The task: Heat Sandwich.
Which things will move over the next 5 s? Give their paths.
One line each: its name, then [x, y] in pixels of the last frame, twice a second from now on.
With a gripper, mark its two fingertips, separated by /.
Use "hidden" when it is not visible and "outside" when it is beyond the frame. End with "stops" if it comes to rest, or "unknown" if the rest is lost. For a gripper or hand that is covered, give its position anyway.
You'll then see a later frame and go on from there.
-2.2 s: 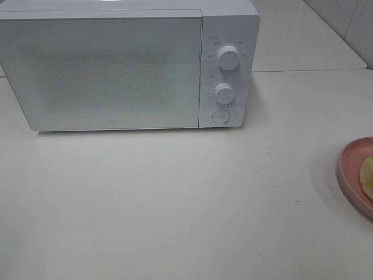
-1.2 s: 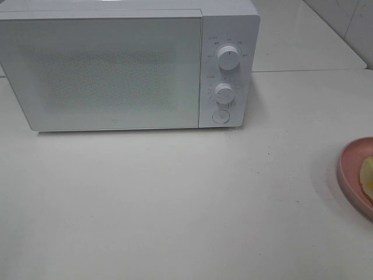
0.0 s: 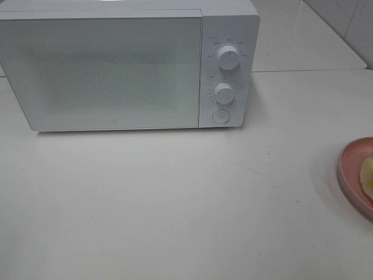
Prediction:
black robot gripper: outside outside outside outside outside outside outside outside [333, 72]/[337, 73] [308, 87]/[312, 88] [277, 105]/[280, 106]

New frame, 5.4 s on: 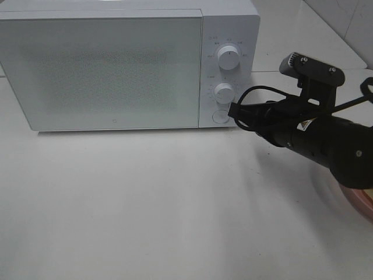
white microwave door: [105, 72] [105, 72] [105, 72] [105, 72] [105, 72] [105, 72] [102, 76] [89, 94] [75, 113] [59, 131] [34, 152]
black robot gripper: [252, 119]/[255, 120] [238, 124]/[241, 126] [227, 121]/[230, 124] [220, 120]/[223, 122] [225, 116]/[228, 118] [222, 116]/[225, 119] [220, 117]/[223, 119] stops

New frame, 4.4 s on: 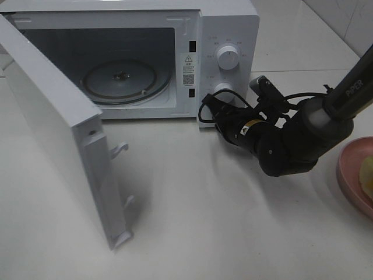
white microwave door: [64, 127] [39, 148] [29, 156] stops
black robot gripper: [219, 116]/[221, 118] [219, 116]/[221, 118] [219, 116]/[221, 119] [218, 121]/[221, 123] [220, 127]/[224, 129] [236, 129]/[244, 129] [251, 130]/[264, 129] [282, 137]/[308, 133] [325, 149]/[372, 140] [329, 147]/[372, 140] [332, 145]/[372, 140]

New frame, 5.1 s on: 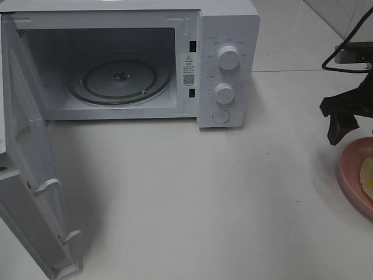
pink plate: [359, 177] [359, 177] [359, 177] [359, 177] [361, 175] [365, 173] [371, 170] hidden hidden [353, 133] [314, 136]
white bread sandwich: [368, 177] [368, 177] [368, 177] [368, 177] [369, 172] [372, 167] hidden hidden hidden [357, 129] [314, 130]
black robot gripper: [333, 145]/[372, 140] [326, 159]/[366, 156] [324, 169]/[359, 168] [330, 173]/[352, 171] [338, 177]/[350, 172] [347, 174]/[356, 169] [361, 169]/[370, 163] [371, 166]/[372, 160] [372, 150]/[372, 143] [325, 160]/[333, 149] [294, 166]/[300, 153]

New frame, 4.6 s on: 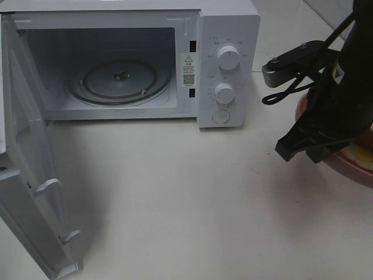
pink plate: [353, 133] [304, 137] [254, 141] [205, 145] [182, 141] [153, 126] [132, 108] [123, 91] [121, 80] [123, 70] [125, 64]
white bread sandwich: [357, 129] [303, 130] [249, 131] [196, 132] [172, 125] [146, 112] [125, 95] [117, 80] [117, 71] [120, 60] [122, 53]
black robot gripper: [316, 162]/[325, 150] [289, 166]/[294, 154] [261, 171]/[263, 157] [234, 175]/[232, 160] [213, 174]/[209, 158] [181, 159]/[179, 144] [156, 138]/[154, 125] [142, 118]/[142, 108] [138, 106]/[138, 96] [141, 94]/[140, 84] [145, 86]/[144, 77]

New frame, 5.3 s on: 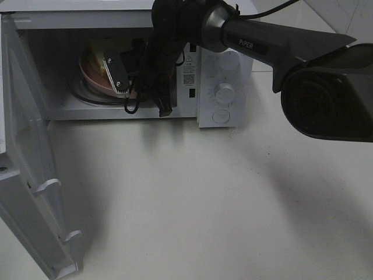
black robot gripper: [146, 91]/[145, 82] [144, 91]/[143, 81] [143, 94]/[143, 79] [145, 95]/[145, 78] [145, 101]/[149, 84] [143, 111]/[152, 94] [140, 121]/[155, 105] [140, 123]/[159, 108] [139, 125]/[162, 110] [178, 135]/[202, 119] [202, 141]/[226, 124]

